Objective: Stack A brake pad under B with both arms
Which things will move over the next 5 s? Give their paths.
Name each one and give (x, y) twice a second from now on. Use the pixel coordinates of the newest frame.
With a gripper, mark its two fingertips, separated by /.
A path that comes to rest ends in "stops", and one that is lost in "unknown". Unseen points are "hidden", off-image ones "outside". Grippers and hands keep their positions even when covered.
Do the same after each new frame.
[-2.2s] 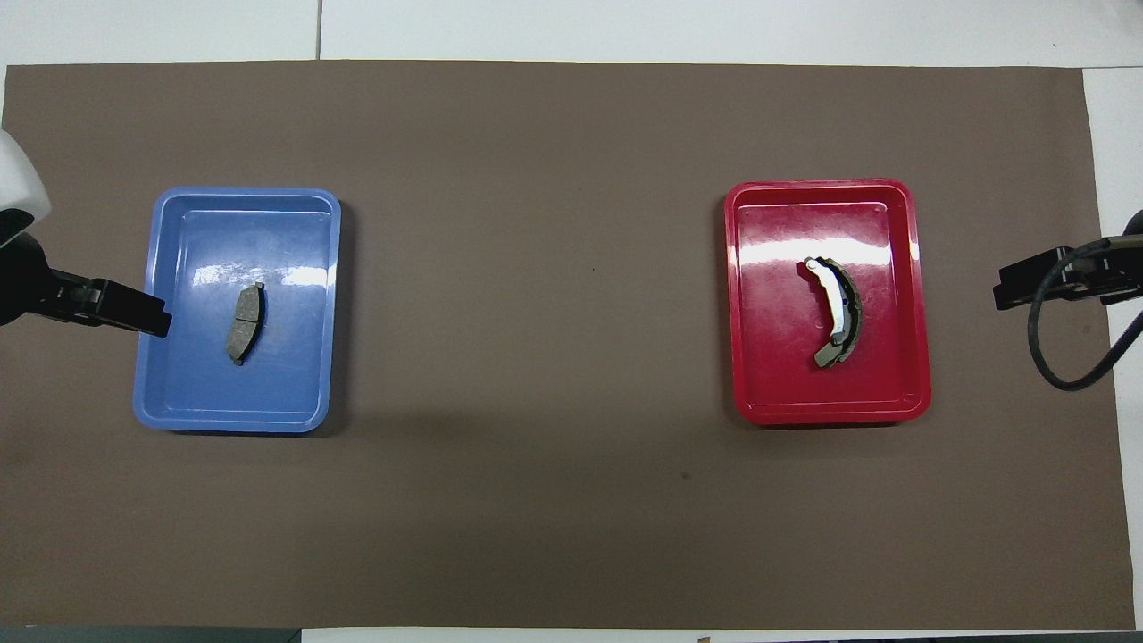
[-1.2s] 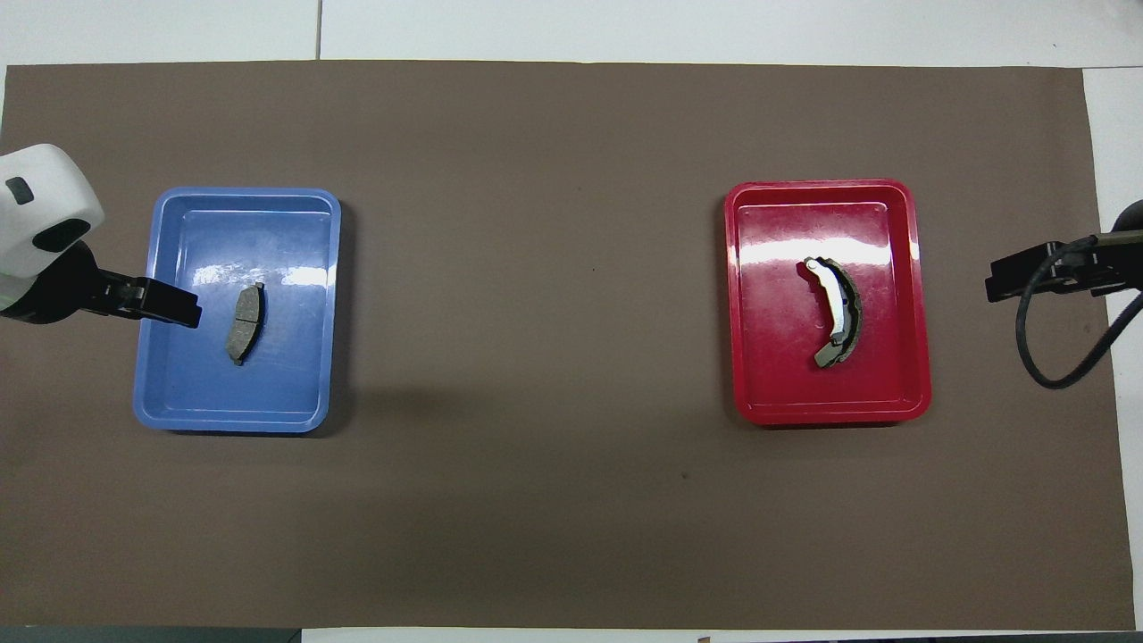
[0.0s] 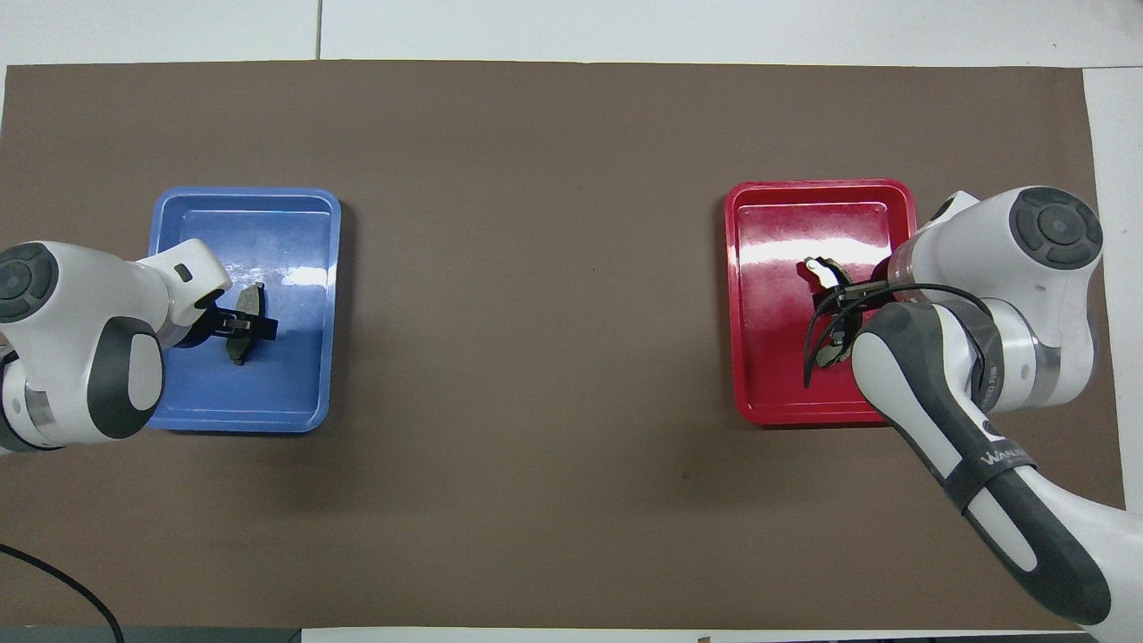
small grey brake pad: (246, 323) (246, 323) (238, 317) (225, 308) (340, 293) hidden hidden hidden hidden hidden (586, 330)
curved brake shoe: (834, 311) (834, 311) (834, 311) (834, 311) (833, 312) (834, 305) (847, 291) (851, 286) (850, 287) (828, 287) (781, 288)
robot's left gripper: (265, 328)/(206, 322) (269, 333)/(219, 327) (255, 329)/(229, 326) (235, 314)/(208, 312) (351, 279)/(321, 281) (491, 314)/(461, 315) (580, 332)/(552, 333) (602, 335)/(576, 337) (602, 328)/(563, 332) (585, 302)/(519, 312) (414, 293)/(326, 294)
robot's right gripper: (886, 300)/(823, 308) (871, 308)/(818, 315) (864, 312)/(819, 319) (863, 313)/(823, 319) (858, 316)/(826, 321) (856, 313)/(830, 317) (876, 289)/(847, 293) (879, 288)/(850, 293) (878, 291)/(849, 295) (885, 287)/(855, 292) (813, 288)/(783, 294)

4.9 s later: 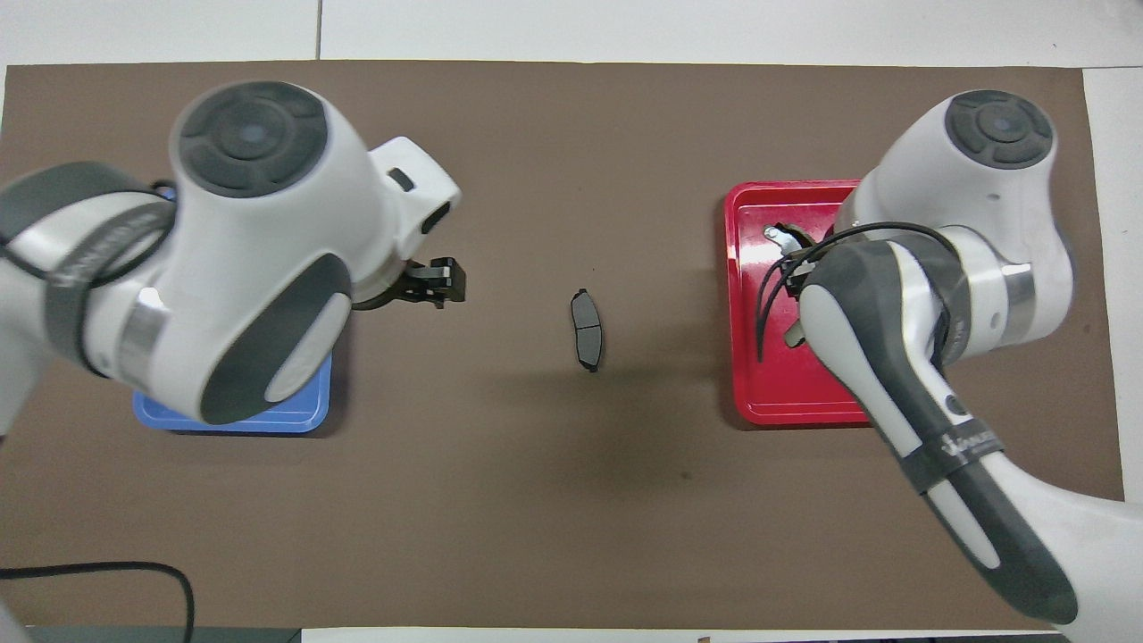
curved brake shoe: (798, 286) (637, 304) (591, 324) stops
robot's left gripper: (441, 295)/(356, 296) (183, 288)/(85, 282) (180, 313)/(91, 307) (184, 315)/(98, 308) (186, 303)/(101, 292) (170, 294)/(80, 280) (135, 297)/(38, 284) stops
robot's right gripper: (831, 286)/(801, 293) (660, 315)/(630, 319) (614, 330)/(587, 333) (612, 335)/(585, 339) (615, 329)/(588, 332) (614, 329)/(587, 332) (614, 333)/(587, 336) (622, 330)/(579, 335) (701, 293)/(631, 295) (935, 292)/(852, 288) (1068, 315)/(971, 314)

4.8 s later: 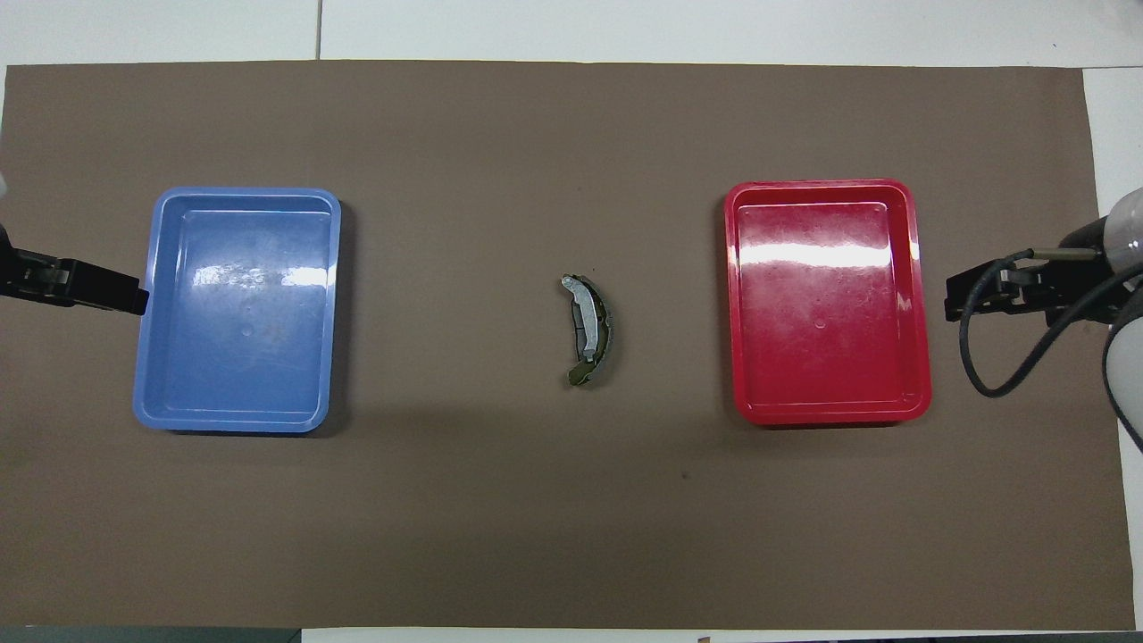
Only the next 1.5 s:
robot's right gripper: (1047, 315)/(953, 311) (1087, 313)/(987, 313) (1104, 304)/(1005, 301) (1123, 302)/(1021, 298)

